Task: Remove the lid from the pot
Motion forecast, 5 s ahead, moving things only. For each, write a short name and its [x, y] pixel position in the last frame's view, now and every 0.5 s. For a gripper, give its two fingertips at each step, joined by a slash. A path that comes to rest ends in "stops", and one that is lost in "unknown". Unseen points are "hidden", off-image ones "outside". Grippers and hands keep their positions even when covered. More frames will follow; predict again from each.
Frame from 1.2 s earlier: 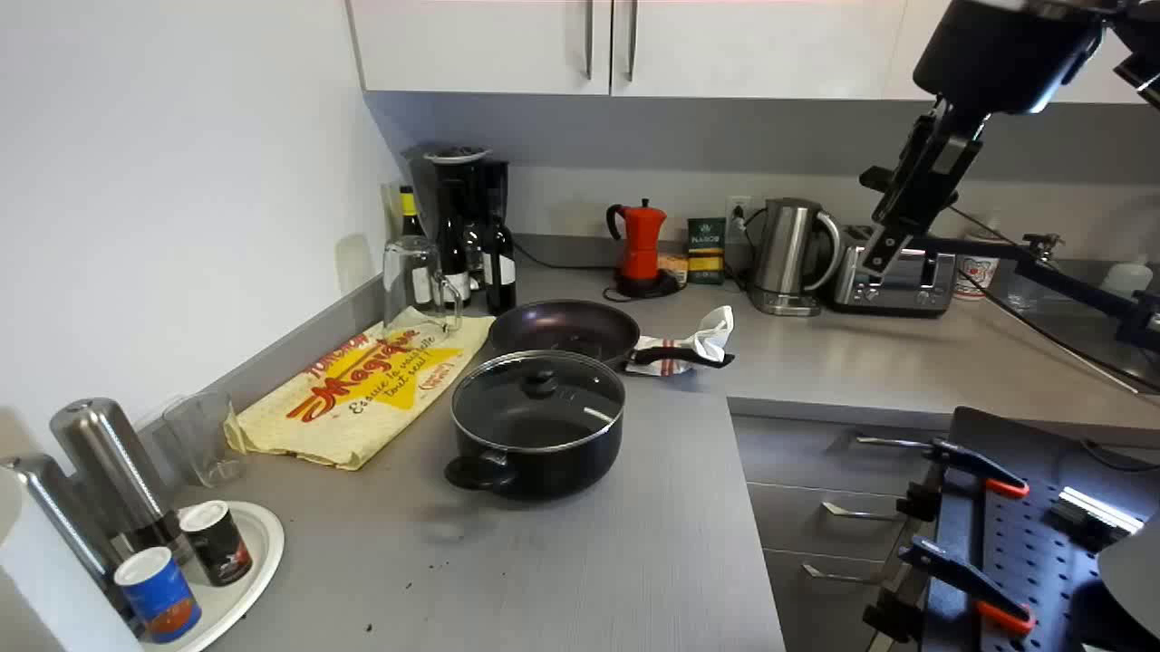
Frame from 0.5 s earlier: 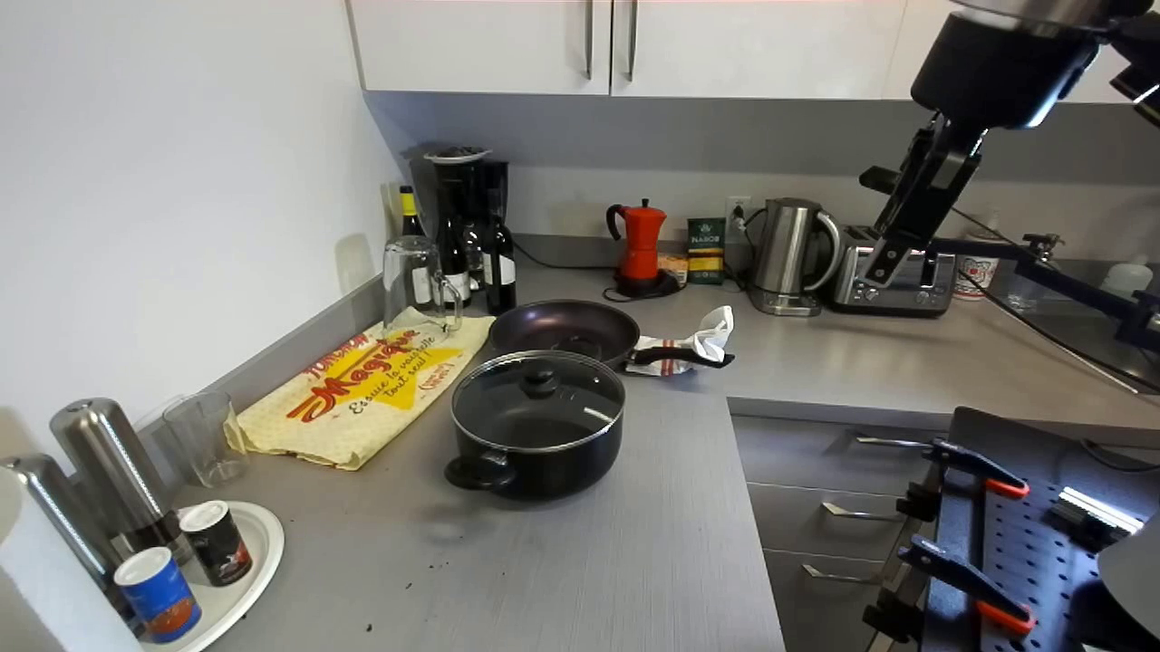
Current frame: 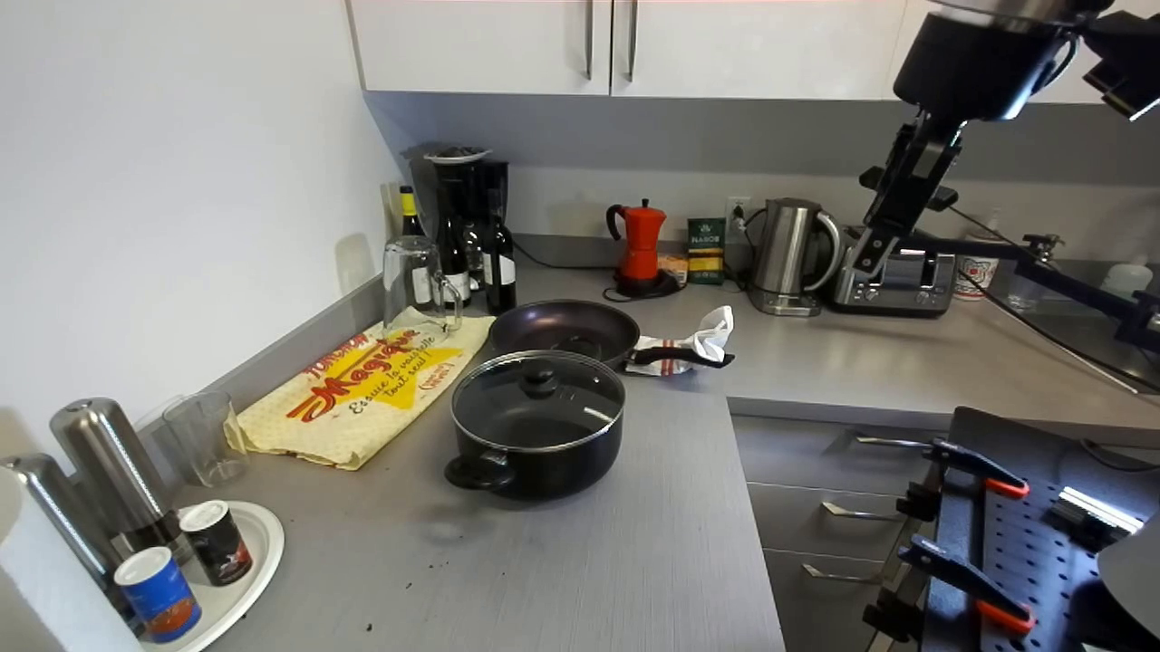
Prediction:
gripper: [871, 228]/[855, 270] [811, 245]/[798, 281] [731, 265]/[716, 300] [655, 281]/[635, 313] [610, 285]/[589, 314] [587, 309]/[567, 337] [572, 333]/[553, 362] [564, 351]/[546, 380] [558, 355]/[540, 383] [551, 359]/[536, 383] [548, 366]/[539, 381]

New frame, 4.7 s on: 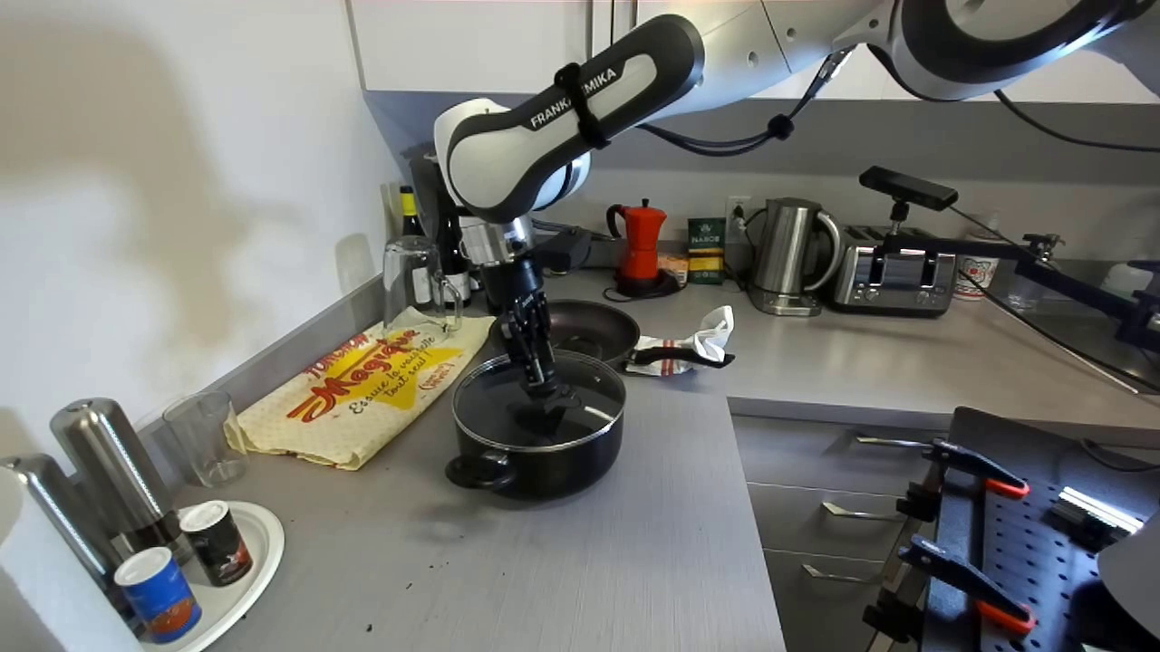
glass pot lid with black knob: [538, 400] [538, 397] [535, 382] [568, 415] [601, 448] [634, 488] [666, 553] [668, 571] [664, 582] stops
gripper: [549, 364]/[537, 383] [548, 366]/[539, 381] [542, 350]/[533, 365] [557, 333]/[550, 348] [592, 376]/[589, 395] [634, 435]/[640, 461] [664, 496]/[674, 528] [666, 533]/[674, 566] [661, 543]/[667, 576] [660, 538]/[667, 581] [650, 520]/[658, 581]

